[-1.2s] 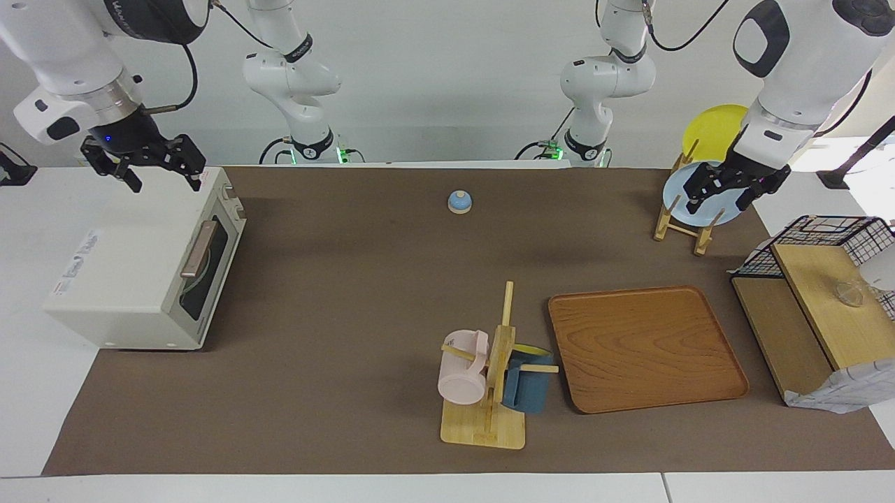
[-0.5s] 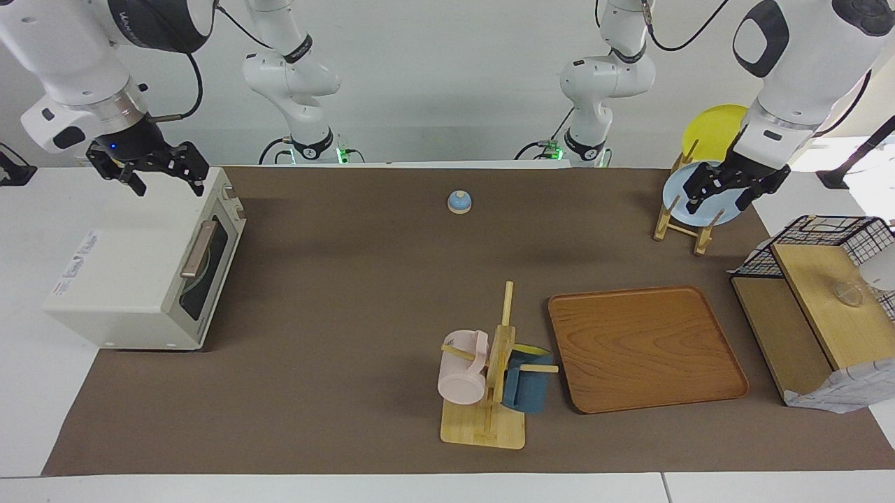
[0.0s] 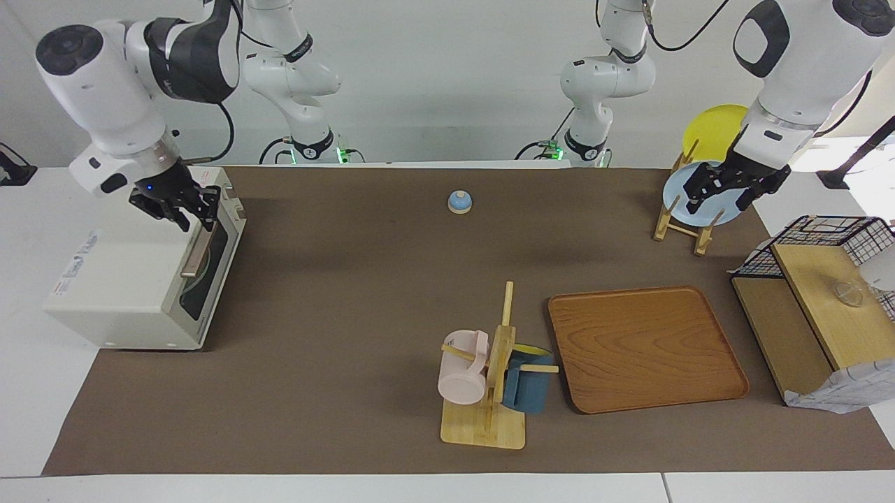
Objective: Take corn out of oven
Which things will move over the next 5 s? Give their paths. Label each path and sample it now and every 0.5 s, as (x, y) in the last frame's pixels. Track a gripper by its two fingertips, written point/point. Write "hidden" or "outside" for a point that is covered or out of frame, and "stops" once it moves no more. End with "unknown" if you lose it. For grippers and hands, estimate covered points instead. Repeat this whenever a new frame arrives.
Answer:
oven door with glass window: (206, 267) (206, 267) (206, 267) (245, 281) (253, 288) stops
light green plate: hidden hidden hidden (196, 271) (202, 272) (208, 275) (211, 276) (229, 280) (362, 263) (459, 277) (459, 277)
yellow corn cob: hidden hidden hidden (197, 265) (211, 270) (211, 275) (214, 275) (231, 277) (357, 256) (457, 272) (457, 272)
robot's left gripper: (694, 211)/(740, 206) (694, 211)/(740, 206) (694, 211)/(740, 206) (694, 211)/(740, 206) (694, 211)/(740, 206) (694, 211)/(740, 206) (694, 211)/(740, 206) (694, 211)/(740, 206) (694, 211)/(740, 206) (688, 210)/(734, 207) (536, 248)/(574, 244)
robot's right gripper: (186, 229)/(210, 228) (202, 243)/(202, 243) (200, 248)/(201, 248) (276, 290)/(276, 290) (296, 301)/(305, 301) (227, 270)/(253, 275) (236, 278)/(259, 282) (265, 275)/(269, 276) (414, 257)/(416, 258) (491, 276)/(500, 278) (376, 283)/(385, 285)

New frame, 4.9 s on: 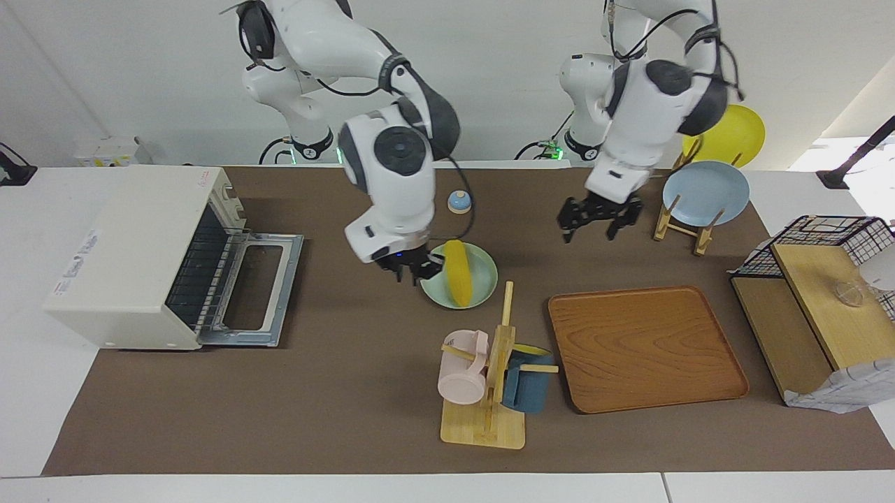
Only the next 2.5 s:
oven door with glass window: (253, 288) (253, 288) (253, 288) (240, 279) (211, 269) (206, 267)
yellow corn cob: (457, 272) (458, 273) (479, 284) (605, 319) (635, 327) (635, 327)
robot's left gripper: (567, 242)/(607, 239) (442, 269)/(477, 266) (456, 279)/(477, 277) (608, 315)/(630, 314) (641, 299)/(682, 296) (694, 191)/(743, 185)
robot's right gripper: (397, 280)/(413, 283) (303, 292)/(303, 292) (294, 299)/(294, 299) (280, 286)/(280, 286) (197, 250)/(214, 250) (166, 184)/(219, 186)

